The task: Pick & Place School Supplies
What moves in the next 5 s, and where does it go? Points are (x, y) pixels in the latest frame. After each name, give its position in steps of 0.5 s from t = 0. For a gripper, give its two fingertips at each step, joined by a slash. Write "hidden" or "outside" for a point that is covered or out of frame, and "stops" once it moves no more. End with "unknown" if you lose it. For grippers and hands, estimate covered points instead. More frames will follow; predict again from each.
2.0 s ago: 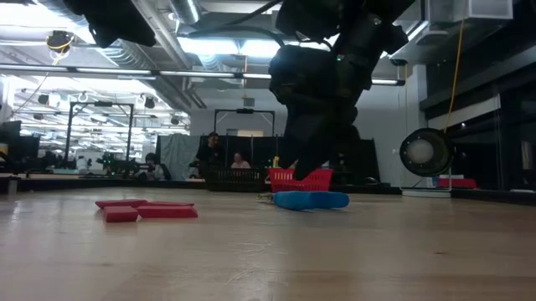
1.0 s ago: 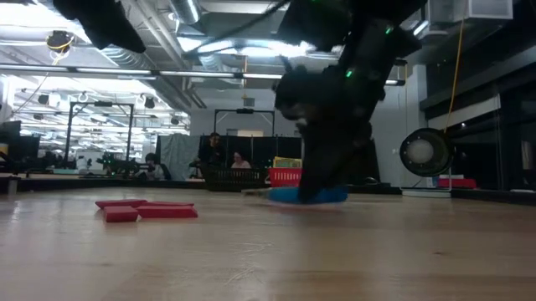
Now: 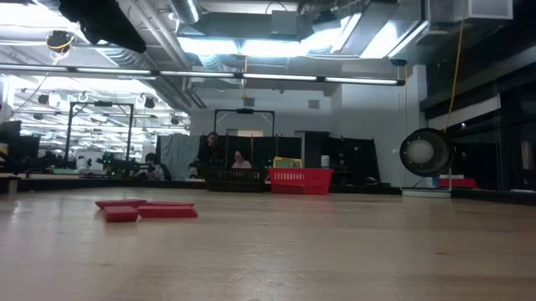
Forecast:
robot's left gripper: (145, 50)/(145, 47) (147, 49)/(147, 46) (147, 48)/(148, 44) (147, 48)/(148, 44) (146, 48)/(147, 44) (75, 69)/(69, 57) (108, 124)/(124, 111) (114, 183)/(141, 170) (128, 198)/(156, 186) (107, 204)/(133, 197) (112, 201)/(131, 195)
robot's right gripper: outside outside outside outside outside outside outside/(296, 19) outside/(322, 11) outside/(350, 12) outside/(354, 13) outside/(354, 13)

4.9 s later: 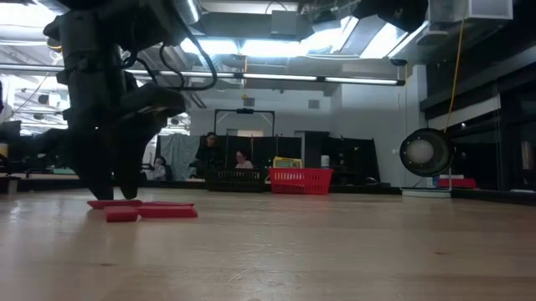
red eraser: (115, 204) (115, 204) (115, 204) (109, 201) (103, 198) (143, 159) (250, 67) (231, 122) (224, 152) hidden hidden
robot's left gripper: (107, 204)/(128, 199) (125, 191)/(143, 183) (113, 199)/(131, 192) (105, 201)/(121, 196) (95, 204)/(109, 201) (108, 197)/(109, 197) (257, 72)/(257, 71) (227, 132)/(228, 131) (225, 162)/(226, 162) (221, 166)/(222, 166) (220, 166)/(225, 165)
robot's right gripper: outside/(354, 13) outside/(357, 11) outside/(358, 11) outside/(359, 12) outside/(360, 14) outside/(360, 14) outside/(360, 10) outside/(359, 12) outside/(372, 16) outside/(379, 16) outside/(379, 16)

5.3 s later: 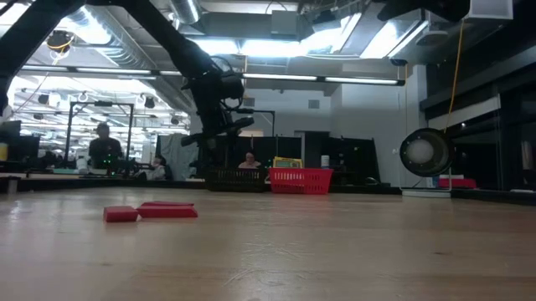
red eraser: (167, 205) (167, 205) (167, 205) (167, 205) (167, 205) (167, 205) (170, 204) (179, 198) (191, 182) (246, 95) (240, 134)
robot's left gripper: (222, 166)/(234, 162) (237, 149)/(247, 143) (166, 141)/(154, 131) (171, 158)/(158, 152) (171, 165)/(158, 159) (169, 198)/(154, 195) (167, 203)/(154, 201) (173, 205)/(162, 205) (176, 204)/(173, 204) (244, 101)/(245, 100) (237, 138)/(238, 137)
robot's right gripper: outside/(379, 16) (374, 1)/(381, 18) (377, 5)/(384, 21) outside/(396, 16) outside/(396, 15) outside/(396, 14) outside/(398, 17) outside/(399, 17) outside/(399, 17) outside/(400, 17) outside/(395, 15)

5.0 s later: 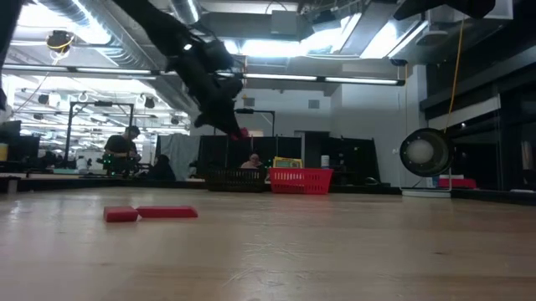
red eraser: (240, 134) (229, 160) (232, 162) (234, 164) hidden hidden hidden hidden hidden hidden hidden
robot's left gripper: (237, 138)/(238, 137) (226, 163)/(226, 163) (229, 162)/(229, 162) (233, 161)/(234, 160) (224, 138)/(224, 132) (179, 142)/(172, 137) (179, 151)/(172, 144) (164, 185)/(153, 179) (169, 195)/(158, 190) (176, 210)/(166, 207) (180, 212)/(172, 213)
robot's right gripper: outside/(395, 15) (391, 2)/(400, 18) (392, 3)/(401, 19) (394, 1)/(403, 18) (394, 1)/(403, 18) outside/(400, 11) outside/(406, 4) stops

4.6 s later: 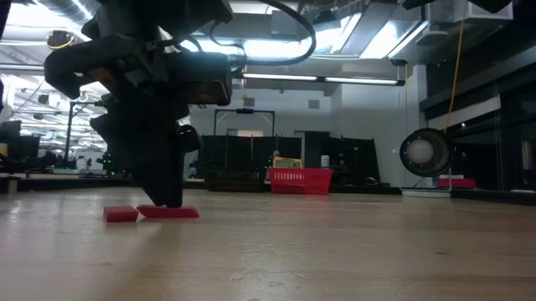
red eraser: (168, 212) (171, 209) (175, 207) (176, 198) (177, 184) (197, 194) (209, 205) stops
robot's left gripper: (177, 210)/(167, 207) (181, 214)/(174, 216) (170, 221)/(168, 221) (174, 204)/(174, 204) (178, 179)/(178, 179) (196, 157)/(196, 157) (193, 153)/(189, 148) (204, 186)/(194, 180) (213, 185)/(205, 180) (215, 198)/(207, 194) (214, 203)/(208, 199)

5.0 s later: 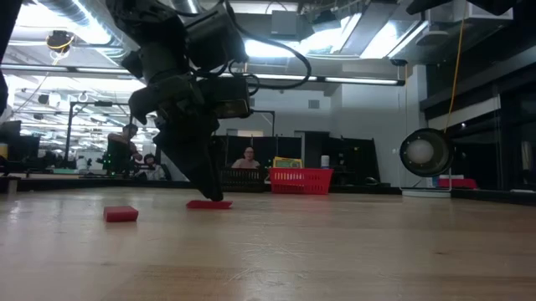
red eraser: (209, 205) (209, 197) (209, 197) (218, 161) (231, 140) (236, 146) (233, 155) hidden hidden hidden hidden
robot's left gripper: (214, 203)/(208, 199) (211, 206)/(206, 205) (209, 207)/(205, 206) (201, 198)/(201, 198) (251, 116)/(252, 115) (245, 146)/(246, 146) (236, 160)/(236, 160) (240, 158)/(241, 157) (240, 158)/(241, 157) (210, 128)/(210, 118) (189, 89)/(178, 73)

